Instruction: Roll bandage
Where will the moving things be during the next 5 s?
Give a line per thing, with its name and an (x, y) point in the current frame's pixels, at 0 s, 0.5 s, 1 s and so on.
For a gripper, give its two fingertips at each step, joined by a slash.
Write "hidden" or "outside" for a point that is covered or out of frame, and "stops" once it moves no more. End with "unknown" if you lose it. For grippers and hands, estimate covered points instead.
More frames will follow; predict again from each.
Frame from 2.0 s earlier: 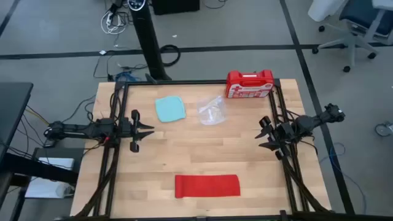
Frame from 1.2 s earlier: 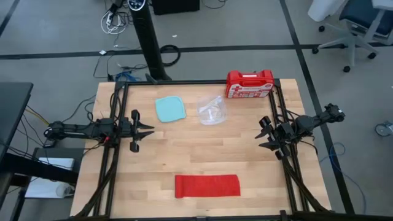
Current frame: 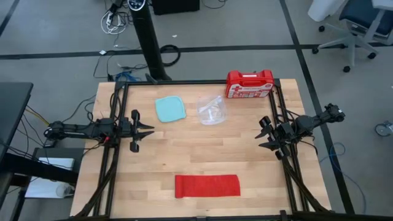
robot's right gripper: (258, 145)/(255, 138) (258, 145)/(255, 138) (258, 145)/(255, 138) (258, 145)/(255, 138) (258, 145)/(255, 138) (258, 144)/(255, 137) (267, 130)/(264, 123) (255, 136)/(252, 130) (233, 151)/(231, 145) (212, 158)/(211, 151) (204, 162)/(203, 155)

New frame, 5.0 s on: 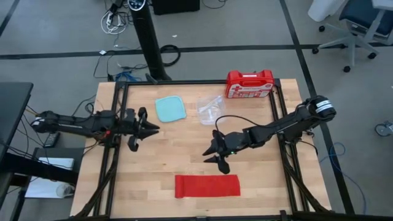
robot's left gripper: (160, 128)/(160, 132) (172, 140)/(171, 144) (171, 154)/(170, 158) (164, 160)/(164, 164) (165, 165)/(164, 169) (165, 159)/(165, 163) stops
robot's right gripper: (204, 162)/(203, 155) (202, 156)/(202, 150) (203, 162)/(203, 156) (189, 182)/(188, 175) (183, 188)/(181, 182) (181, 190)/(180, 183) (177, 191)/(175, 184) (179, 189)/(177, 182) (179, 186)/(177, 180) (178, 195)/(176, 188) (173, 191)/(172, 183)

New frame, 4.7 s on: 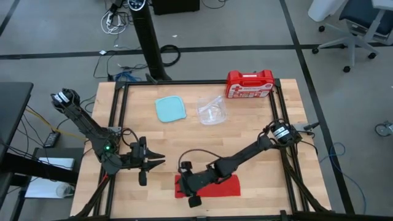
red bandage: (208, 186) (208, 186) (208, 186) (209, 186) (211, 186) (214, 185) (214, 185) (216, 185) (218, 185) stops
robot's right gripper: (176, 190)/(175, 183) (175, 197)/(174, 190) (175, 191)/(173, 184) (181, 187)/(180, 181) (197, 187)/(196, 180) (196, 184)/(196, 177) (190, 187)/(189, 180) (199, 184)/(198, 177) (210, 183)/(209, 177) (210, 182)/(210, 175) (198, 177)/(199, 171)

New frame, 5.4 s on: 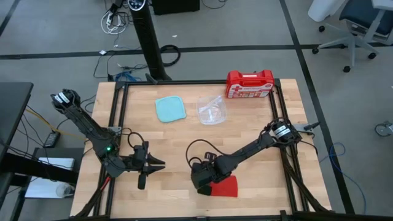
red bandage: (221, 186) (223, 186) (225, 187) (225, 186) (227, 186) (232, 187) (230, 187) hidden hidden hidden (243, 185)
robot's right gripper: (202, 178)/(203, 172) (207, 179)/(208, 173) (211, 177)/(212, 170) (203, 181)/(204, 175) (213, 182)/(214, 176) (228, 179)/(229, 173) (211, 186)/(212, 179) (217, 184)/(219, 178) (233, 180)/(234, 173) (239, 182)/(240, 176) (234, 180)/(237, 174)

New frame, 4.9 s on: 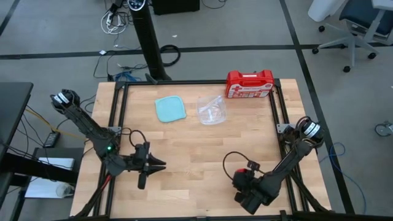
robot's left gripper: (166, 164)/(166, 168) (177, 142)/(178, 145) (181, 124)/(182, 127) (183, 123)/(184, 126) (185, 124)/(186, 127) (185, 126)/(186, 129) (185, 127)/(186, 130) (185, 127)/(186, 130) (185, 127)/(185, 130) (185, 128)/(185, 130) (187, 125)/(187, 128)
robot's right gripper: (237, 181)/(240, 175) (228, 151)/(231, 146) (228, 123)/(231, 118) (219, 109)/(221, 104) (219, 100)/(220, 94) (220, 100)/(219, 92) (219, 100)/(218, 94) (219, 101)/(219, 95) (218, 102)/(218, 97) (220, 102)/(220, 101) (216, 101)/(216, 100)

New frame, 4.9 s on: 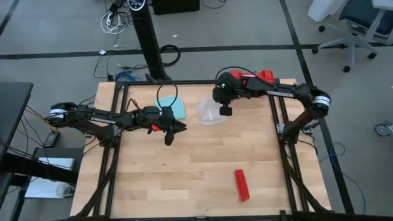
clear plastic bag: (211, 110) (206, 109) (204, 121) (202, 129) (201, 130) (201, 132) (200, 137) (201, 144) (202, 149) (203, 153) (200, 148)
robot's left gripper: (187, 126)/(187, 129) (190, 120)/(190, 123) (191, 126)/(192, 130) (191, 127)/(191, 131) (194, 124)/(194, 127) (191, 124)/(192, 127) (188, 123)/(188, 127) (190, 129)/(188, 133) (189, 138)/(186, 144) (191, 145)/(187, 151) (196, 144)/(193, 150)
robot's right gripper: (216, 100)/(216, 99) (217, 104)/(217, 103) (214, 125)/(214, 124) (208, 125)/(208, 124) (208, 126)/(208, 125) (206, 127)/(207, 126) (206, 135)/(206, 134) (205, 136)/(205, 135) (207, 141)/(206, 140) (205, 138)/(204, 138) (202, 134)/(202, 133)

